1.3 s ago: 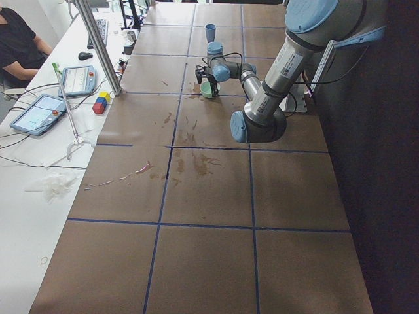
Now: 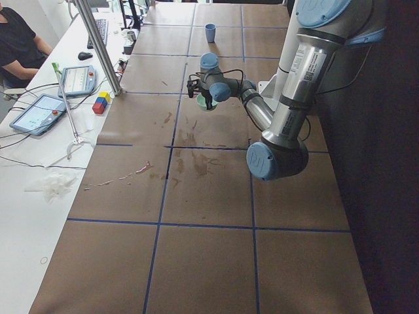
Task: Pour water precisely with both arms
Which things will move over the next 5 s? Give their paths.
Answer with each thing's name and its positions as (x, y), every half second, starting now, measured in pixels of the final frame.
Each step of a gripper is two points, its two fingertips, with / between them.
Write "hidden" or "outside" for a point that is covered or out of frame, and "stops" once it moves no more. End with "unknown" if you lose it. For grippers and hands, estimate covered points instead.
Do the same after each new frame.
light green bowl: (206, 102) (206, 127) (206, 152) (206, 178) (206, 178) (206, 178) (206, 178) (206, 178) (206, 178) (206, 178) hidden
robot's left gripper: (209, 110)/(209, 109) (204, 133)/(204, 132) (202, 160)/(202, 159) (204, 181)/(204, 181) (204, 188)/(206, 182) (192, 189)/(196, 171) (187, 192)/(193, 171) (185, 211)/(193, 189) (193, 219)/(199, 196) (199, 214)/(204, 192) (212, 214)/(215, 191)
robot's right gripper: outside outside outside outside outside outside outside (218, 1)/outside stops

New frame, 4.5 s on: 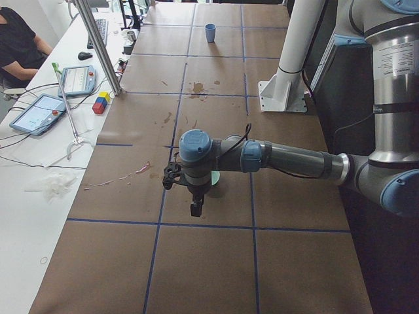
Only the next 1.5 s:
robot's left gripper: (200, 214)/(205, 192) (212, 214)/(215, 191) stops

